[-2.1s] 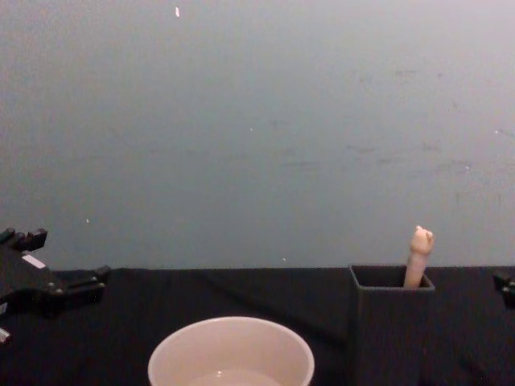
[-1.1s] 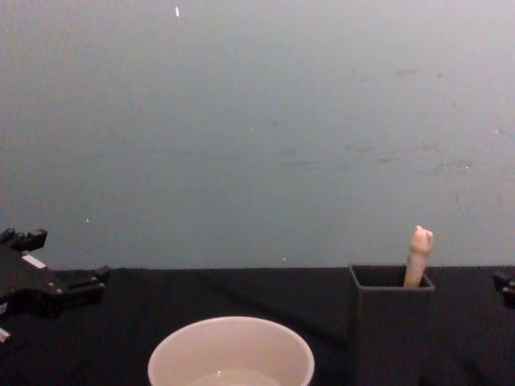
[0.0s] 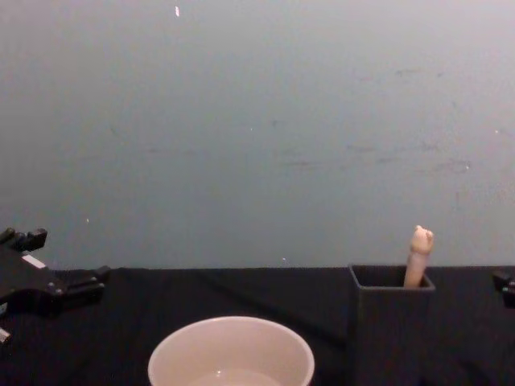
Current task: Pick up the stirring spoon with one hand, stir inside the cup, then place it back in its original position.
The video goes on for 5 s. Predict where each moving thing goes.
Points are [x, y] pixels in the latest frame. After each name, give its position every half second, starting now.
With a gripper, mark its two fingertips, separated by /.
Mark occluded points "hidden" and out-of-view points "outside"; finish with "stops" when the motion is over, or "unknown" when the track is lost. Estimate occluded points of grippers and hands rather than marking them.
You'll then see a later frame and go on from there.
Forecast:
spoon with wooden handle: [406, 309] [406, 309] [406, 309] [406, 309] [406, 309] [406, 309] [406, 309] [406, 308] [402, 262] [394, 194] [364, 145]
robot's right gripper: [503, 280]/outside [497, 271]/outside [454, 254]/[510, 232] [405, 257]/[460, 242] [382, 254]/[438, 241] [384, 254]/[437, 241] [396, 250]/[425, 243] [407, 248]/[419, 245] [403, 205]/[415, 203] [419, 105]/[431, 104] [379, 75]/[390, 74]

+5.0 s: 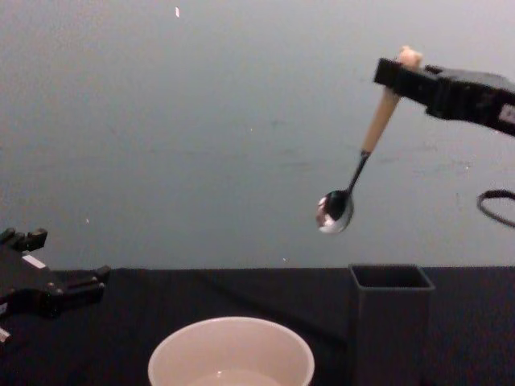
spoon with wooden handle: [369, 142] [303, 203] [266, 265] [251, 293] [245, 304] [269, 309] [259, 335] [262, 326] [266, 314] [272, 307] [261, 330]
robot's right gripper: [382, 73]/[394, 72] [305, 133]/[315, 129] [265, 207]/[275, 199] [246, 234]/[256, 225] [235, 245]/[246, 235] [260, 250]/[270, 240] [251, 271]/[262, 259] [217, 253]/[229, 243] [239, 241]/[250, 232] [264, 245]/[275, 236] [258, 268]/[269, 257]

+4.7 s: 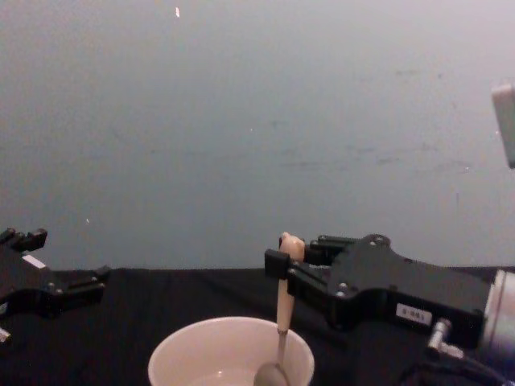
spoon with wooden handle: [282, 322] [243, 338] [237, 301] [261, 306] [275, 316] [249, 334] [221, 315] [241, 306] [248, 304] [238, 315] [228, 326]
robot's right gripper: [273, 259]/[284, 249] [234, 271]/[245, 260] [228, 240]/[240, 231] [254, 239]/[265, 231] [274, 253]/[285, 244] [240, 270]/[251, 260] [209, 245]/[222, 236] [236, 233]/[248, 226] [252, 241]/[263, 233] [263, 257]/[274, 248] [226, 275]/[238, 265]

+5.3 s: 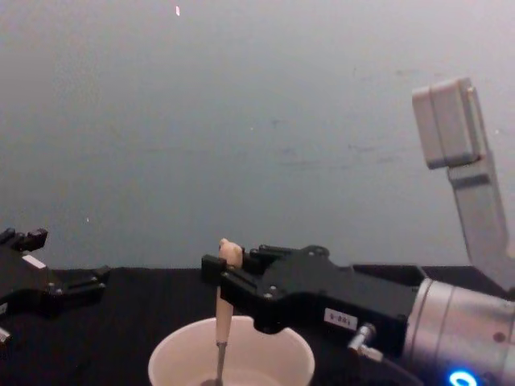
spoon with wooden handle: [221, 332] [249, 310] [257, 315] [263, 260] [282, 205] [345, 147] [405, 166] [400, 214] [394, 262] [395, 285] [398, 296]
robot's right gripper: [211, 266]/[224, 257] [240, 248]/[252, 241] [248, 252]/[260, 245] [254, 203]/[266, 196] [270, 135]/[282, 128] [351, 74]/[362, 69] [406, 92]/[417, 87] [408, 143]/[418, 137] [388, 198]/[398, 193] [389, 222]/[400, 218] [393, 233]/[403, 229]

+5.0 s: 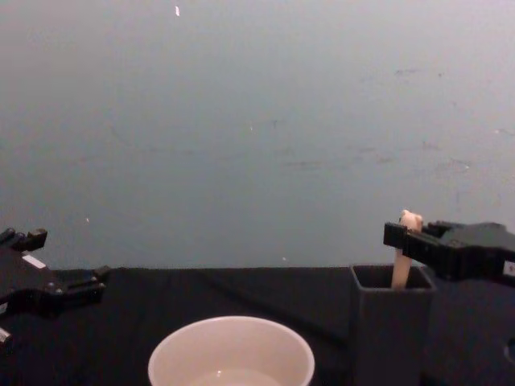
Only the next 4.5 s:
spoon with wooden handle: [398, 296] [399, 305] stops
robot's right gripper: [393, 233]/[403, 229] [393, 244]/[404, 240] [395, 248]/[405, 244] [385, 250]/[410, 241] [375, 253]/[420, 237] [423, 140]/[479, 133] [450, 270]/[511, 255] [449, 301]/[509, 285] stops

